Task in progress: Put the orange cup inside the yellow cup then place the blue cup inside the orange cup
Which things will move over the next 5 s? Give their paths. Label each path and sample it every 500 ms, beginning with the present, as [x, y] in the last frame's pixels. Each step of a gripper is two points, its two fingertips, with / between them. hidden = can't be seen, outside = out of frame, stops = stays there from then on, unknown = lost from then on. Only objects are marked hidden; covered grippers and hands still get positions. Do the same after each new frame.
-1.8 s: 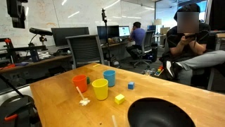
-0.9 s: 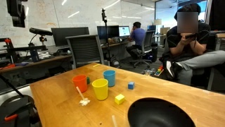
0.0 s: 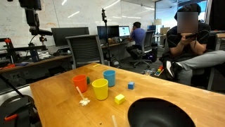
orange cup: [80, 84] [80, 84] [80, 84] [80, 84] [80, 84] [80, 84] [80, 84] [80, 79] [80, 74] [85, 69] [90, 67]
gripper: [35, 35]/[38, 34] [56, 47]/[56, 45] [71, 57]/[70, 54] [77, 66]/[76, 63] [79, 74]/[78, 69] [79, 80]/[78, 76] [80, 81]/[80, 79] [80, 79]/[80, 79] [80, 72]/[80, 72] [86, 62]/[86, 62] [92, 63]/[92, 63]

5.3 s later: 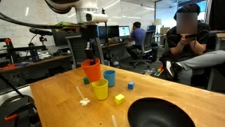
orange cup: [92, 70] [96, 72] [97, 75] [98, 78] [99, 80] [99, 82] stops
gripper: [93, 66]/[94, 66] [97, 69]/[97, 68] [101, 70]/[101, 69] [101, 75]/[101, 75] [99, 75]/[99, 75] [100, 76]/[100, 76] [99, 77]/[100, 75] [98, 73]/[99, 68] [103, 64]/[104, 58] [108, 67]/[109, 61] [111, 72]/[111, 66]

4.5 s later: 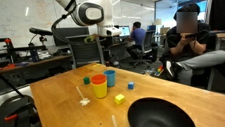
blue cup: [109, 78] [109, 77] [110, 77] [110, 76] [109, 71] [103, 63] [95, 53] [93, 52] [95, 60] [97, 68] [97, 69]
gripper: [108, 66]/[108, 61] [111, 72]/[111, 66] [111, 75]/[111, 71] [110, 72]/[110, 71] [110, 68]/[110, 67] [104, 59]/[104, 59] [95, 45]/[95, 45] [92, 46]/[92, 46] [94, 56]/[94, 56] [99, 61]/[99, 61] [99, 63]/[99, 63]

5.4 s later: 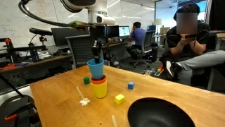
blue cup: [96, 69] [96, 69] [96, 70] [97, 72] [98, 76] [98, 80] stops
gripper: [97, 63]/[98, 62] [97, 63]/[97, 63] [98, 63]/[98, 63] [98, 65]/[98, 65] [99, 70]/[99, 69] [98, 73]/[99, 72] [97, 74]/[99, 69] [92, 65]/[93, 60] [79, 58]/[76, 55] [69, 57]/[65, 54] [69, 57]/[65, 54]

